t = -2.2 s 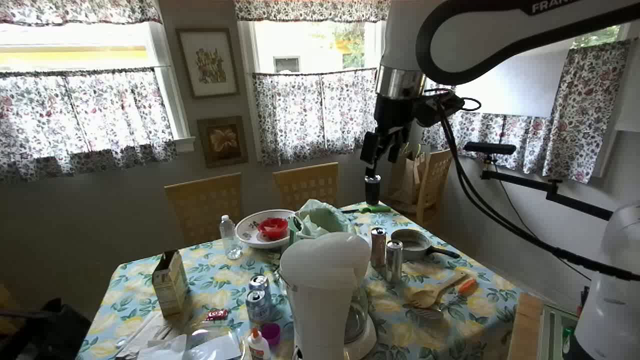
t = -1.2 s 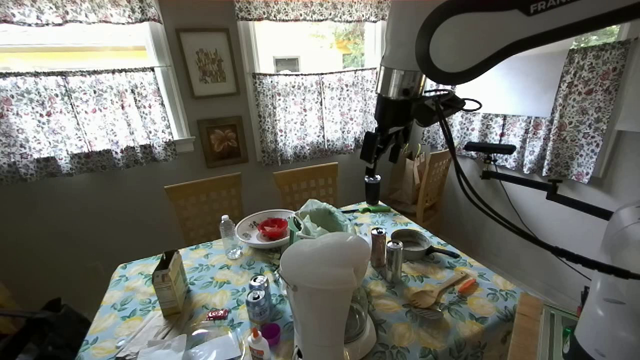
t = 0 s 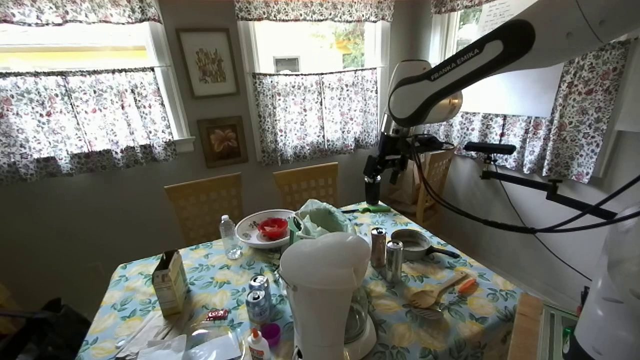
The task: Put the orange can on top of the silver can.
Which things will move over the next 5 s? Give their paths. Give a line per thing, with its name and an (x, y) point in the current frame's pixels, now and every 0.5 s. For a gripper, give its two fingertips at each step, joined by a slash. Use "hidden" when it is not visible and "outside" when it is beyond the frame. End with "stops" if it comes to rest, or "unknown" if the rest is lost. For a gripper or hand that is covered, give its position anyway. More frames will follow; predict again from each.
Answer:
gripper: (392, 183)/(371, 188) (406, 192)/(384, 196) (406, 192)/(384, 197) (406, 200)/(386, 205) (397, 204)/(379, 211) (391, 210)/(376, 219) (387, 218)/(373, 228) (387, 223)/(373, 233) (386, 226)/(373, 236) stops

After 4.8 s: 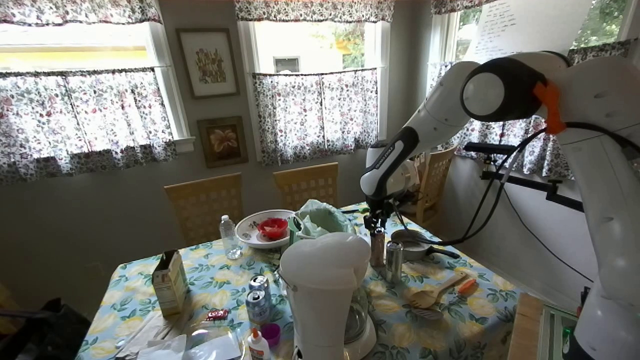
orange can: (377, 247) (372, 237) (376, 221) (383, 213) (392, 213) (397, 217) (397, 220) stops
gripper: (383, 229)/(374, 235) (380, 216)/(371, 222) (383, 200)/(373, 206) (391, 193)/(382, 199) (400, 191)/(392, 198) (404, 196)/(397, 203) (404, 198)/(397, 206) (402, 200)/(395, 207) stops

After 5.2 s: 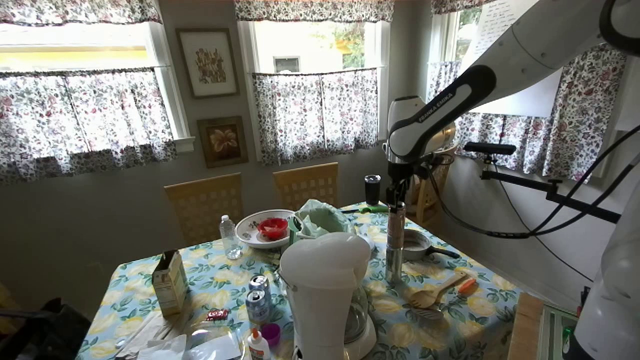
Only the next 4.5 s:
gripper: (402, 203)/(395, 211) (402, 204)/(395, 212) (404, 201)/(393, 213) (404, 200)/(393, 213) (404, 200)/(393, 213) (406, 197)/(395, 209) (410, 188)/(399, 199) (409, 176)/(398, 187) (414, 171)/(401, 181) (415, 167)/(400, 176)

